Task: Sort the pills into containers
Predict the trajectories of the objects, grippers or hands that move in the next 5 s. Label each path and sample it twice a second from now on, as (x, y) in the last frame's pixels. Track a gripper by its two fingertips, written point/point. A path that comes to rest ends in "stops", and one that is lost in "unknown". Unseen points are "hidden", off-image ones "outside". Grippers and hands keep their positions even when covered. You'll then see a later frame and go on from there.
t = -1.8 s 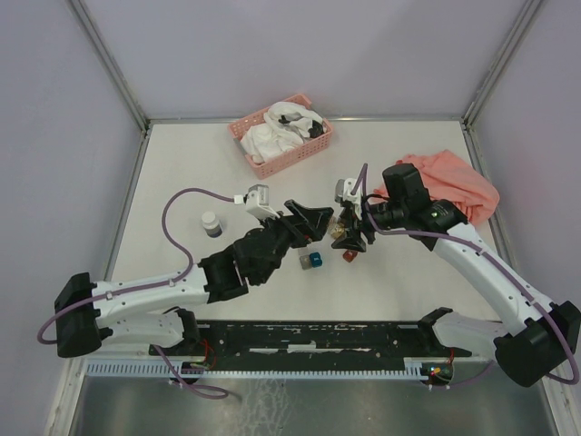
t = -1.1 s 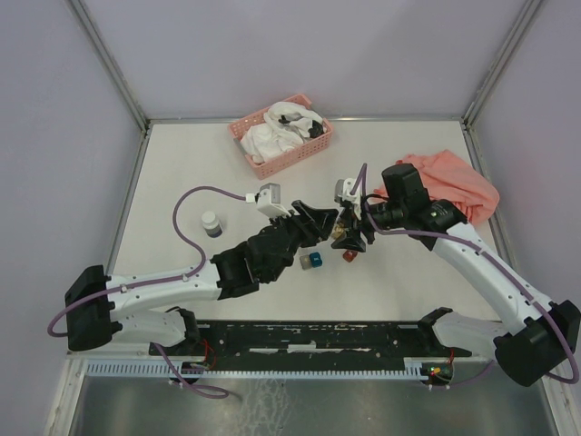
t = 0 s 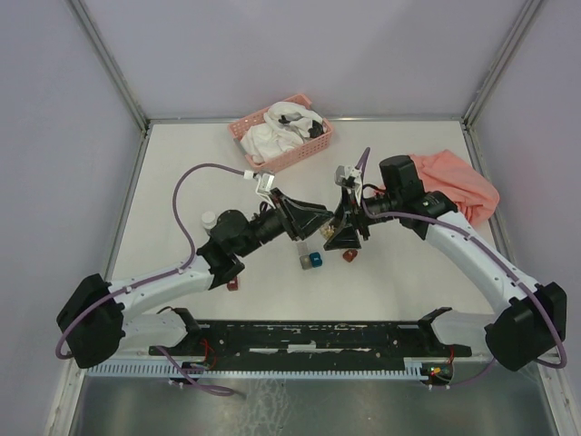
robot's left gripper: (327, 209)/(333, 213) (303, 197)/(317, 208) (290, 212)/(306, 212) (310, 217)/(335, 210) (320, 217)/(335, 212) (324, 218)/(334, 216) (325, 213)/(331, 221) (288, 208)/(303, 225) (305, 216)/(328, 216) (315, 216)/(331, 213) (320, 221)/(330, 222)

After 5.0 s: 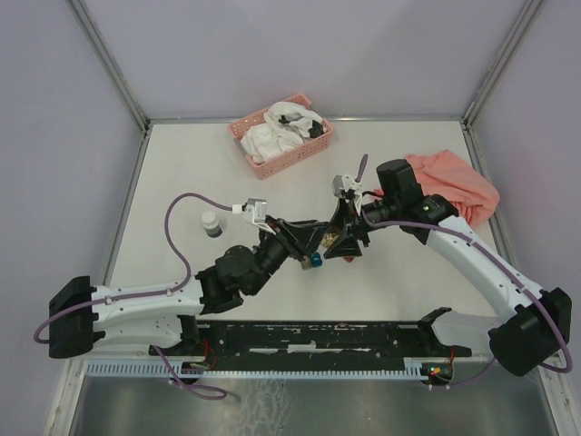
clear bottle of yellow pills: (326, 238) (326, 233) (325, 233) (326, 232) (327, 231) (326, 232) (327, 232) (327, 233) (291, 223) hidden hidden
robot's left gripper: (320, 221)/(329, 223) (306, 216)/(319, 232) (294, 217)/(313, 217) (316, 219)/(327, 216) (318, 217)/(326, 219) (303, 208)/(318, 214) (317, 220)/(328, 221) (319, 220)/(326, 220) (278, 212)/(289, 211) (226, 190)/(238, 186) (221, 164)/(232, 160)
robot's right gripper: (324, 253)/(322, 236) (325, 250)/(322, 233) (325, 250)/(323, 233) (325, 249)/(324, 232) (324, 247)/(323, 230) (324, 248)/(323, 232) (324, 248)/(323, 231) (325, 252)/(323, 228) (326, 253)/(325, 224) stops

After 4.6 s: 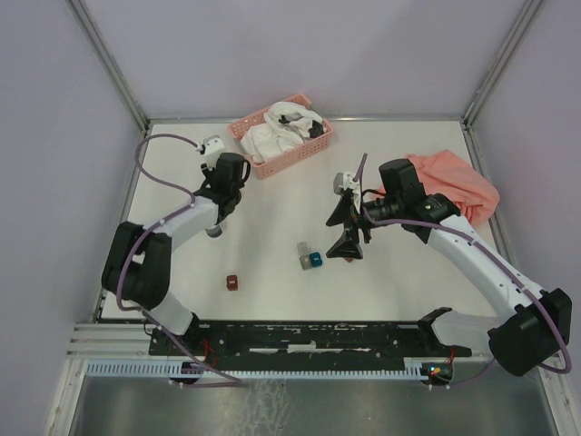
robot's left gripper: (221, 180)/(232, 176) (221, 165)/(232, 160) (219, 163)/(240, 155) (247, 182)/(266, 180) (262, 217)/(274, 220) (267, 224)/(273, 225) (279, 229)/(285, 234) (266, 230)/(276, 246) (264, 232)/(276, 246) (276, 242)/(288, 248) (277, 242)/(285, 242)
robot's right gripper: (327, 253)/(327, 224) (327, 252)/(327, 224) (327, 252)/(328, 223) (326, 250)/(327, 220) (323, 254)/(324, 228) (333, 261)/(332, 233) (334, 260)/(331, 230) (336, 256)/(336, 228) (331, 255)/(334, 229) (327, 253)/(334, 235) (321, 253)/(327, 250)

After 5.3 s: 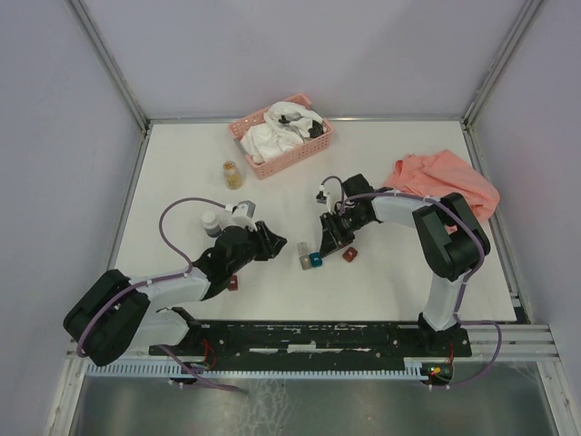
robot's left gripper: (278, 240)/(285, 240) (283, 243)/(289, 243) (290, 241)/(296, 241) (289, 235)/(295, 235) (285, 238)/(290, 237) (284, 237)/(289, 237) (287, 238)/(291, 238) (295, 242)/(296, 242) (303, 254)/(303, 255) (302, 259)/(302, 259) (303, 251)/(303, 251)

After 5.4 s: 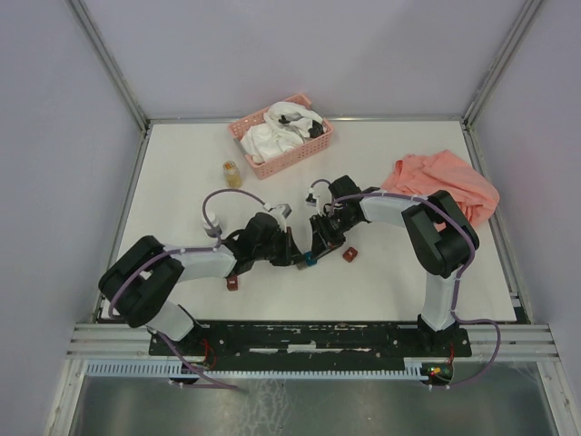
small red pill box: (232, 282) (232, 282) (232, 282) (232, 282) (232, 282) (232, 282) (232, 282) (232, 282) (232, 282) hidden (263, 281)
robot's left gripper: (303, 260)/(303, 260) (303, 253)/(303, 253) (285, 256)/(294, 258) (259, 241)/(277, 246) (246, 251)/(267, 251) (225, 262)/(248, 251) (215, 272)/(238, 261) (223, 275)/(240, 267) (222, 280)/(238, 273) (227, 282)/(238, 278) (244, 280)/(253, 278)
robot's right gripper: (312, 258)/(316, 257) (311, 259)/(316, 257) (308, 257)/(318, 253) (313, 244)/(321, 234) (320, 235)/(325, 214) (319, 242)/(320, 214) (322, 248)/(324, 220) stops

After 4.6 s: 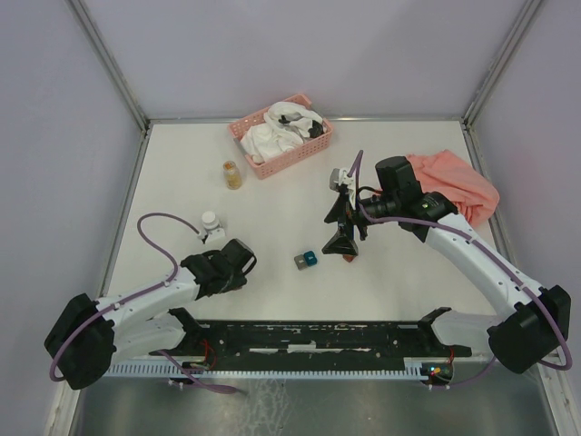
small red pill box: hidden (263, 281) hidden hidden hidden (299, 278) (299, 278) hidden hidden hidden (290, 261)
robot's left gripper: (231, 282)/(239, 278) (252, 278)/(261, 277) (279, 277)/(288, 278) (296, 276)/(304, 279) (291, 272)/(306, 280) (278, 270)/(294, 276) (262, 261)/(281, 265) (248, 259)/(267, 260) (240, 259)/(259, 259) (239, 259)/(258, 259) (256, 264)/(266, 264)
robot's right gripper: (323, 249)/(325, 221) (323, 249)/(325, 221) (323, 249)/(326, 221) (324, 249)/(326, 222) (324, 249)/(327, 222) (329, 253)/(329, 222) (332, 282)/(325, 270) (310, 290)/(310, 290) (304, 287)/(304, 287) (293, 269)/(293, 269) (301, 247)/(301, 246)

